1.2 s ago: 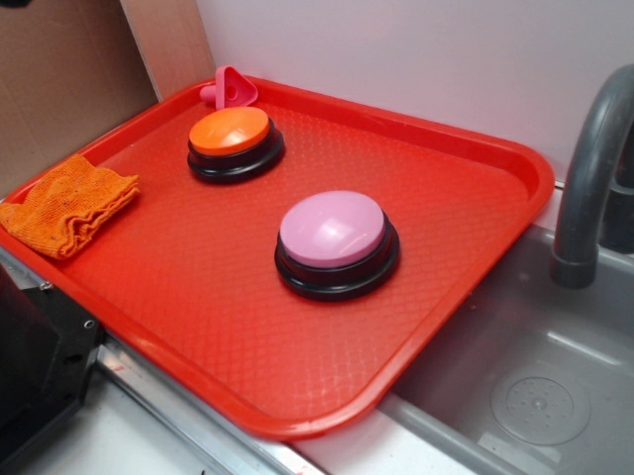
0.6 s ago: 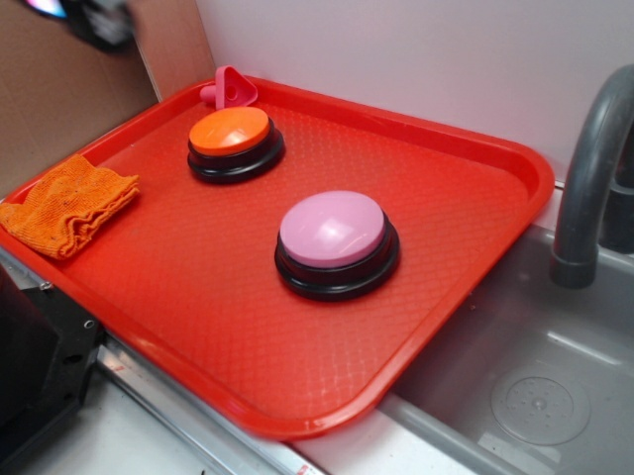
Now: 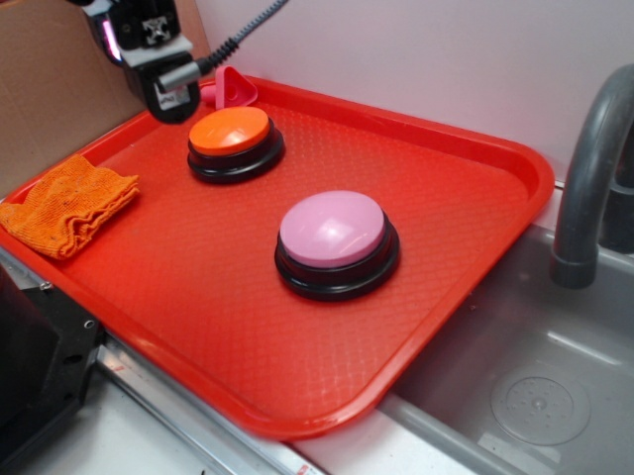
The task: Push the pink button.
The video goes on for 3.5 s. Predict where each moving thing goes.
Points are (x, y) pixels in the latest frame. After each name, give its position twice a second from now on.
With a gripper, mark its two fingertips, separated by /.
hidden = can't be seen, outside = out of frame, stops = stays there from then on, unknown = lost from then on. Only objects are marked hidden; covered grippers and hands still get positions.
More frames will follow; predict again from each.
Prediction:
robot's right gripper: (149, 69)/(189, 108) (370, 158)/(394, 211) (408, 186)/(434, 237) (368, 140)/(393, 194) (348, 191)/(369, 246) (349, 199)/(369, 253) (325, 159)/(347, 210) (327, 140)/(350, 193)

